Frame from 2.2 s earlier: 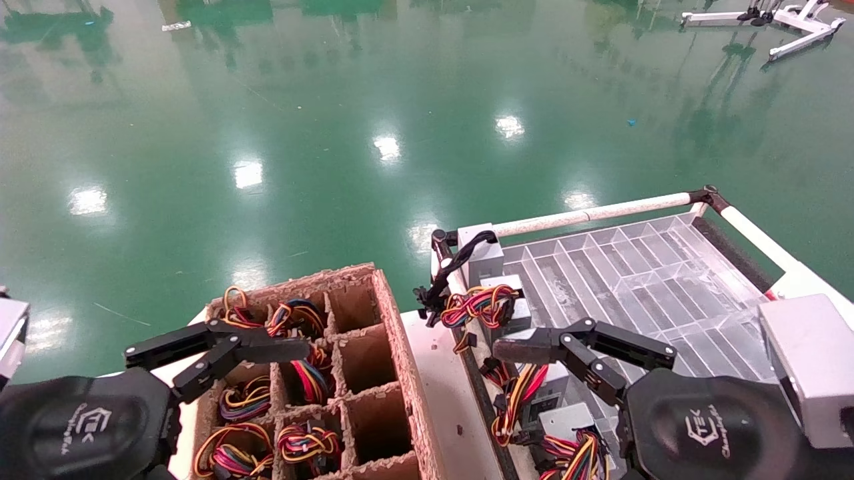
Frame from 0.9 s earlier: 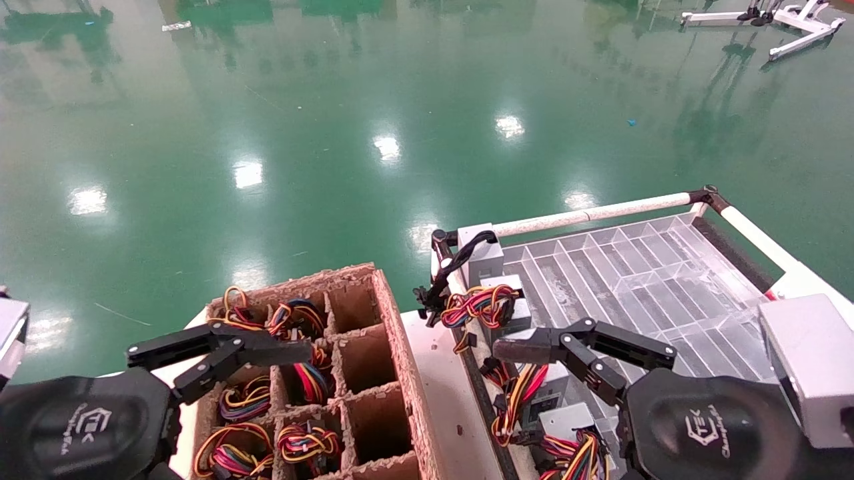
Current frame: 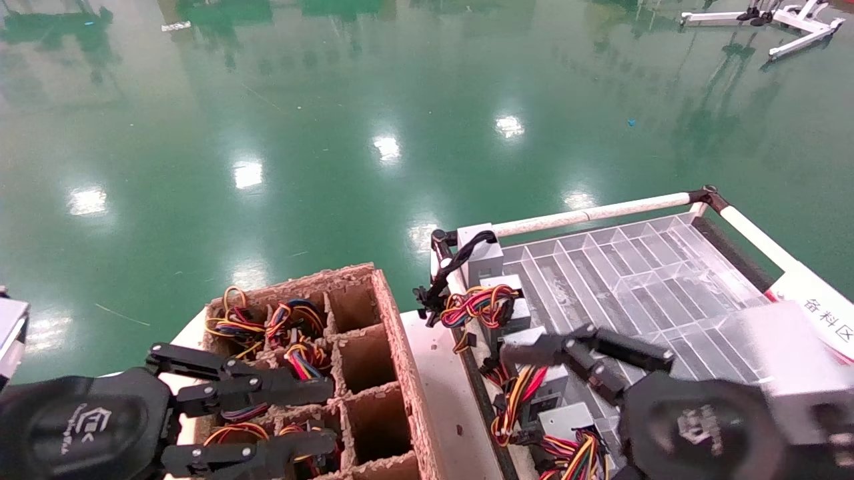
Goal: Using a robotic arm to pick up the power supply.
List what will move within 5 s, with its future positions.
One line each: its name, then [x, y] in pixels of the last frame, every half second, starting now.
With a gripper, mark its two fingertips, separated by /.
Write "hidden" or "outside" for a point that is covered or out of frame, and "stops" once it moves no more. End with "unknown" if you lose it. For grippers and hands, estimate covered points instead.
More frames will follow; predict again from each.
grey power supply with coloured cables: hidden hidden hidden hidden hidden hidden hidden hidden [366, 421] [454, 341] [530, 272]
robot's left gripper: [327, 448]/[327, 381] [332, 421]/[331, 404] [332, 416]/[332, 408] [332, 419]/[332, 405] [329, 439]/[329, 387] [316, 476]/[317, 362] outside/[307, 350] stops
robot's right gripper: outside/[500, 396] outside/[442, 450] outside outside outside outside outside [333, 448]/[334, 443] [374, 396]/[375, 391] [446, 312]/[447, 307] [533, 196]/[534, 192]

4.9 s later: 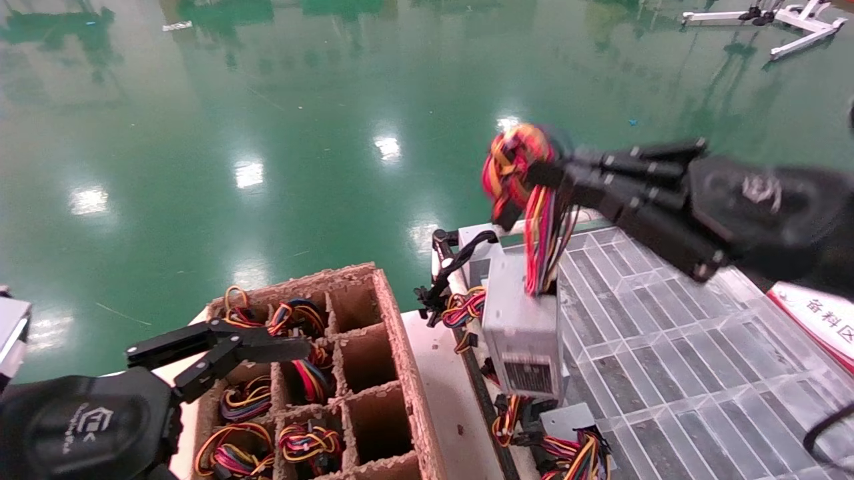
grey power supply with coloured cables: [524, 277] [544, 254] [548, 236] [611, 276] [631, 338] [649, 396] [645, 420] [638, 427] [620, 387] [596, 321] [576, 265]
grey power supply with coloured cables: [571, 447] [571, 447] [571, 447] [571, 447] [571, 447] [571, 447] [570, 447] [558, 448] [550, 449] stops
robot's right gripper: [519, 214]/[520, 210] [550, 167]/[551, 164] [566, 162]/[567, 159] [621, 197]/[622, 193] [657, 272]/[657, 268] [672, 343]/[672, 338] [667, 380]/[667, 376] [660, 383]/[659, 379] [649, 351]/[649, 347] [624, 277]/[625, 274] [587, 216]/[588, 214]

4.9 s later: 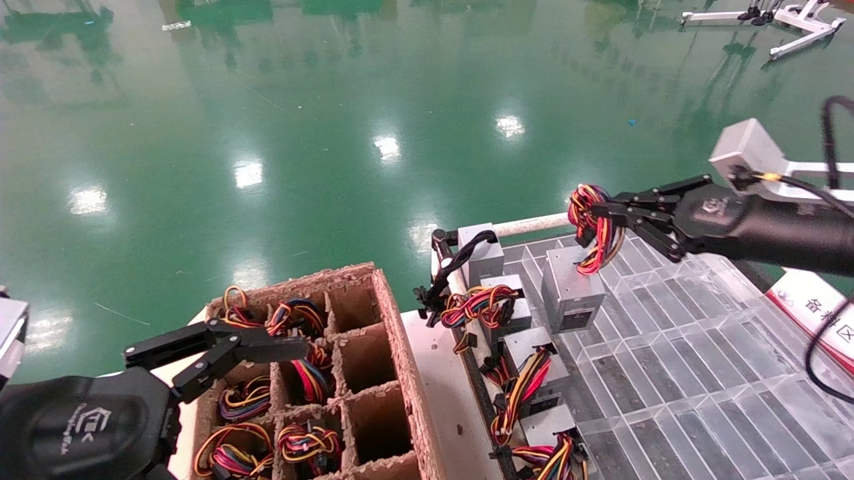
grey power supply with coloured cables: [578, 268] [567, 252] [531, 231] [522, 243] [522, 224] [524, 245] [529, 254] [535, 255] [536, 256] [531, 260] [527, 263]
robot's right gripper: [593, 225]/[595, 222] [567, 189]/[568, 187] [529, 175]/[531, 173] [522, 179]/[523, 177] [513, 168]/[515, 166] [517, 183]/[519, 181] [526, 191]/[528, 190] [536, 191]/[538, 189] [539, 192]/[542, 189] [536, 177]/[549, 167] [504, 194]/[531, 173]

